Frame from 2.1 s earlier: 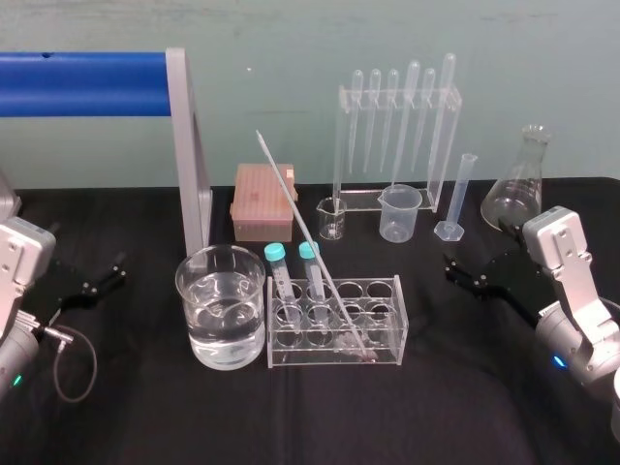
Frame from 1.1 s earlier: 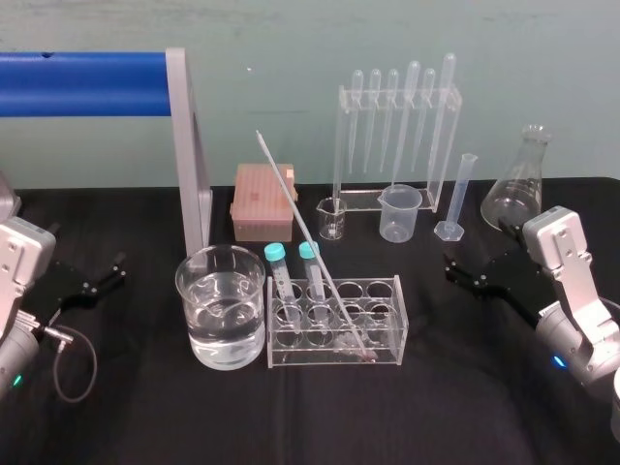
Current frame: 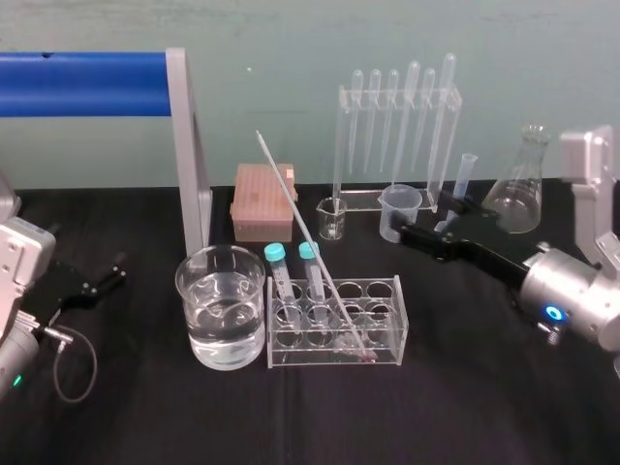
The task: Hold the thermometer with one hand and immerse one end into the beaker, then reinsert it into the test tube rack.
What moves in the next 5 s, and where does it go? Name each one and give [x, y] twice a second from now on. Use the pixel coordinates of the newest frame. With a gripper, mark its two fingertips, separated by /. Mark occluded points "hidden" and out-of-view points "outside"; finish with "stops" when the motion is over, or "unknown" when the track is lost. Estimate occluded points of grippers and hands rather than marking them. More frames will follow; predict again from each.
glass thermometer: [313, 246] [313, 246] [313, 246] [313, 246] [313, 246] [312, 236] [310, 209] [289, 175] [242, 130] [203, 108] [194, 180]
robot's right gripper: [396, 213]/[439, 196] [300, 216]/[334, 180] [259, 209]/[296, 174] [254, 207]/[292, 173] [261, 200]/[284, 178] [273, 192]/[279, 187] [276, 190]/[279, 187] [297, 80]/[301, 77] outside [174, 33]/[177, 31] [171, 128]/[173, 125]

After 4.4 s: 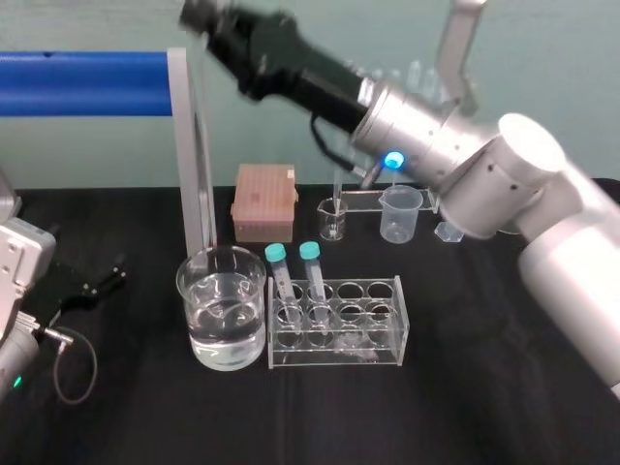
glass thermometer: [204, 93] [196, 166] [198, 214] [201, 231] [202, 228] [202, 229] [202, 230] stops
robot's right gripper: outside [171, 116]/[173, 113] [171, 165]/[174, 162] [173, 176]/[176, 173] [175, 172]/[177, 169] [174, 173]/[176, 170] [174, 176]/[176, 173] stops

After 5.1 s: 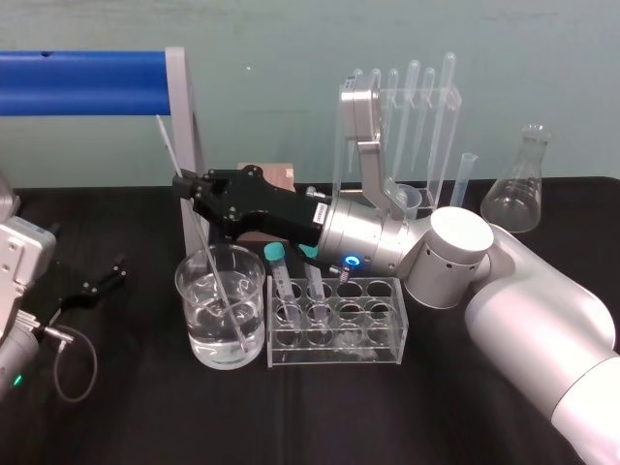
glass thermometer: [201, 233] [201, 234] [201, 237] [202, 237] [202, 237] [202, 237] [201, 228] [212, 177] [290, 98] [343, 125] [341, 174]
robot's right gripper: [173, 180]/[175, 177] [172, 181]/[175, 177] [172, 184]/[174, 181] [173, 185]/[175, 182] [172, 184]/[174, 181] [172, 185]/[175, 182] [172, 184]/[175, 181] [174, 108]/[176, 105] outside [340, 67]/[343, 64] [332, 120]/[335, 117]

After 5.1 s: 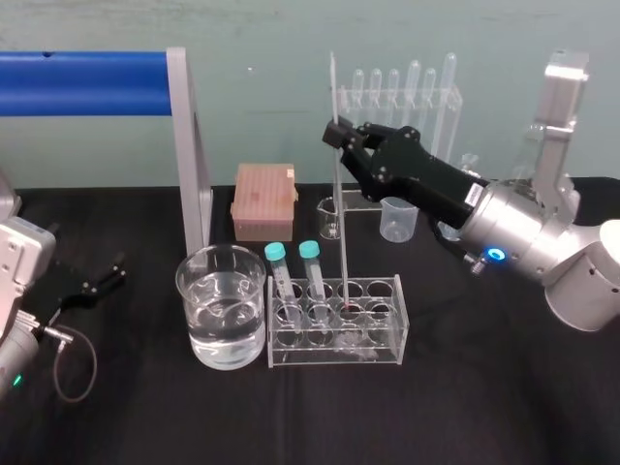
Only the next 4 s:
glass thermometer: [339, 181] [329, 219] [329, 232] [326, 239] [321, 243] [316, 244] stops
robot's right gripper: [327, 125]/[330, 122] [310, 165]/[313, 162] [305, 179]/[308, 177] [304, 180]/[308, 176] [293, 185]/[311, 165] [326, 137]/[364, 111] [425, 191]/[473, 181] [426, 211]/[474, 202] [427, 208]/[475, 198]

